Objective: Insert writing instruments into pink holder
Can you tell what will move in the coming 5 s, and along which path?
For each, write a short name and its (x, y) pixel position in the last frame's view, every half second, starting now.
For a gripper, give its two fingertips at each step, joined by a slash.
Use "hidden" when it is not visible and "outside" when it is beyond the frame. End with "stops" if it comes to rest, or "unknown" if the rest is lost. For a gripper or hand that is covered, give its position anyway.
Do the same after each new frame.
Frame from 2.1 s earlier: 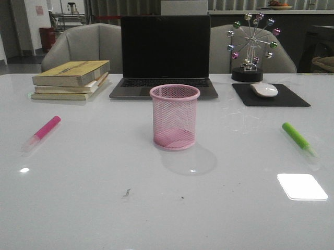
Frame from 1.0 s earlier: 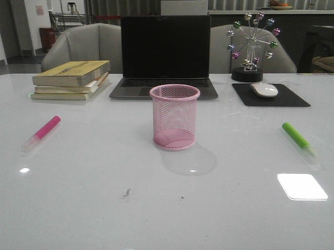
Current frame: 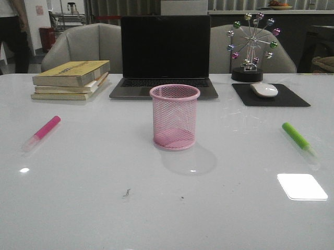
robot's right gripper: outside outside outside outside outside outside outside outside outside (328, 79)/outside (311, 126)/outside

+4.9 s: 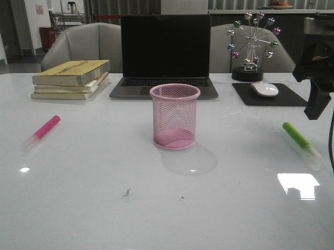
green highlighter pen: (301, 141) (301, 141) (298, 140) (295, 140) (293, 139) (294, 117) (270, 50) (200, 8) (170, 34) (173, 54) (172, 68)
robot's right gripper: (315, 118)/outside (301, 138)/(328, 139) (280, 139)/(305, 140) (282, 145)/(303, 145) (285, 150)/(300, 150) (287, 142)/(302, 142) (267, 32)/(282, 32) (183, 1)/(197, 1) (159, 34)/(172, 33) (169, 59)/(182, 57) (168, 73)/(180, 71)

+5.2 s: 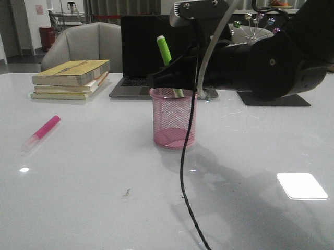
green highlighter pen: (172, 72) (172, 93) (173, 108) stops
robot's left gripper: outside outside outside outside outside outside outside outside outside outside (9, 78)/(30, 79)
robot's right gripper: (166, 73)/(179, 70) (163, 73)/(179, 69) (191, 20)/(210, 16) outside outside outside stops

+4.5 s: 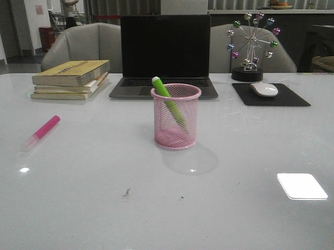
pink highlighter pen: (42, 133) (42, 133) (42, 133) (42, 133) (42, 133) (44, 133) (48, 132) (49, 134) hidden hidden (177, 2)
robot's left gripper: outside (7, 76)/(29, 77) (40, 120)/(59, 120) (43, 128)/(62, 129) (38, 131)/(57, 132) (37, 137)/(55, 138) (41, 143)/(51, 143) (43, 140)/(52, 141) (75, 52)/(85, 52) outside outside

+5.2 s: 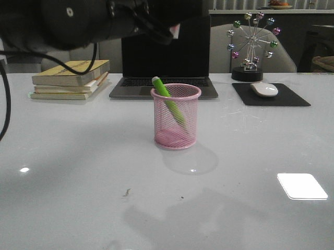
pink highlighter pen: (181, 4) (189, 38) (186, 53) (182, 78) (179, 102) (178, 107) stops
robot's left gripper: (180, 10)/(191, 9) (188, 52)/(198, 52) (183, 68)/(194, 69) (178, 73)/(189, 73) (174, 80)/(190, 81) (173, 28)/(189, 27) outside outside outside outside outside

